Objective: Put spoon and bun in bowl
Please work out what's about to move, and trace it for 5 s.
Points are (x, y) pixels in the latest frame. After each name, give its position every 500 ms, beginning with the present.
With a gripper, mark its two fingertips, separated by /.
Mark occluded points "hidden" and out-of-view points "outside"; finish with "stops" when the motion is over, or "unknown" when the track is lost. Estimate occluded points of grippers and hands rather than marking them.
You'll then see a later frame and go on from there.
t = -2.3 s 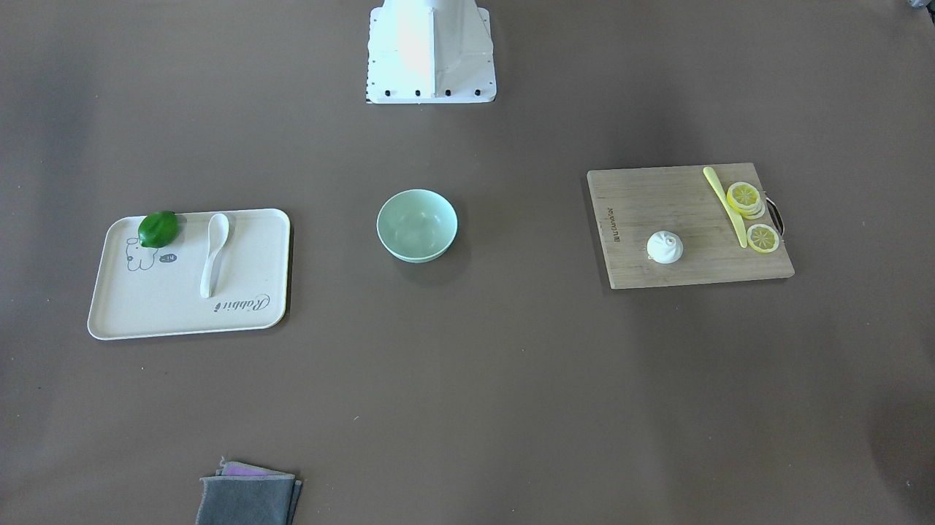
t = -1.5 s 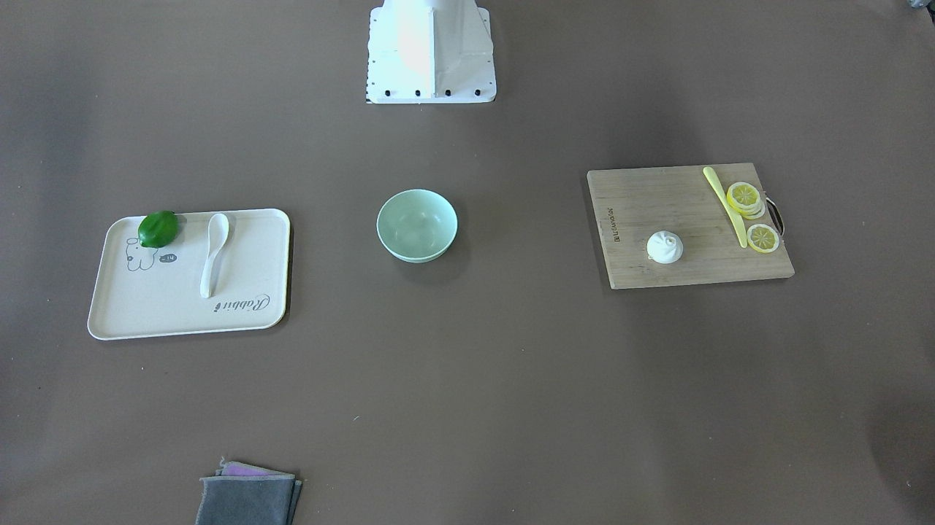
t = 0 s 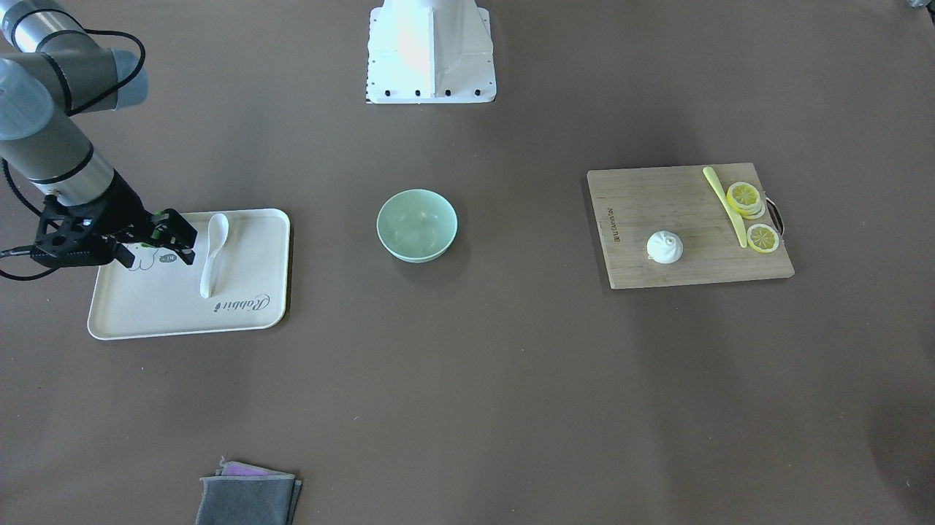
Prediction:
white spoon: (215, 251) (215, 251) (224, 252) (233, 253) (260, 250) (340, 233) (364, 234) (388, 235) (408, 236) stops
robot's left gripper: outside outside outside outside outside outside outside outside outside/(926, 190) (898, 223)/(845, 197) (781, 241)/(730, 220)
robot's right gripper: (195, 262)/(140, 266) (237, 262)/(187, 263) (232, 265)/(216, 264) (232, 266)/(222, 265) (266, 265)/(256, 263) (357, 239)/(348, 235) (398, 224)/(389, 219) (411, 234)/(388, 222) (380, 242)/(330, 222) (239, 241)/(174, 234) (28, 229)/outside

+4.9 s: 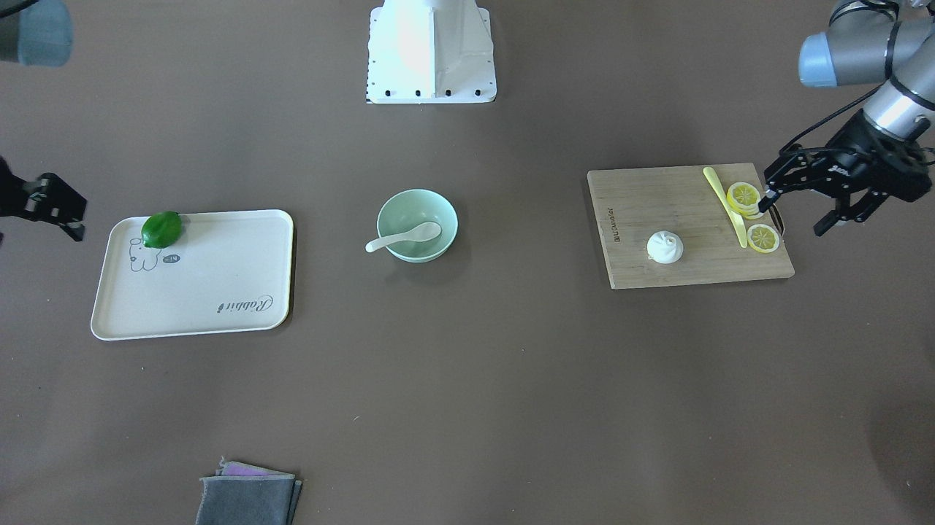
white bun: (665, 246) (665, 246) (664, 247) (662, 247) (660, 248) (586, 240) (477, 227) (431, 226) (425, 225) (430, 223) (434, 221)
robot's left gripper: (807, 235)/(755, 214) (735, 261)/(686, 242) (690, 261)/(647, 243) (669, 258)/(643, 248) (656, 255)/(649, 253) (603, 249)/(596, 246) (473, 232)/(469, 230) (418, 227)/(412, 225) (438, 228)/(396, 210) (526, 239)/(476, 219) (738, 260)/(682, 242)
robot's right gripper: (84, 236)/(10, 244) outside outside outside outside outside outside outside outside outside outside

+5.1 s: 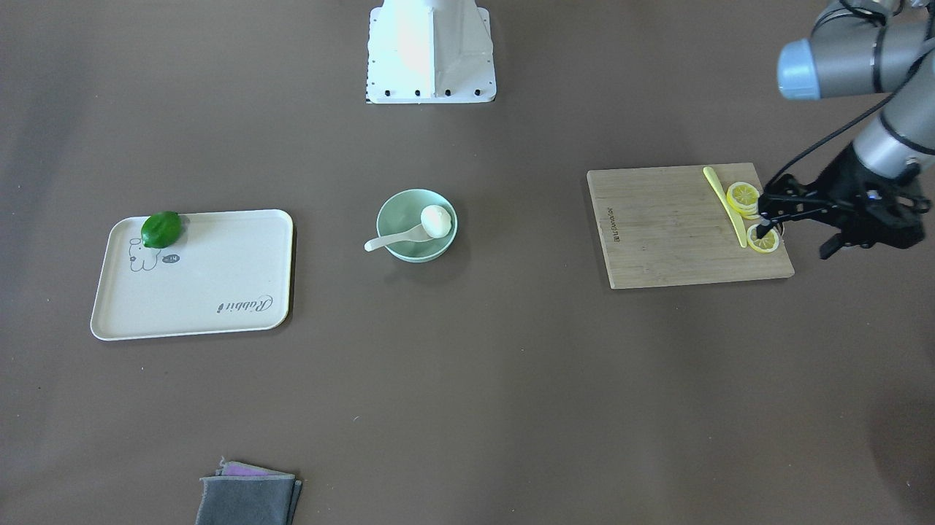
robot's left gripper: (809, 257)/(752, 238) outside/(924, 200) outside outside outside stops

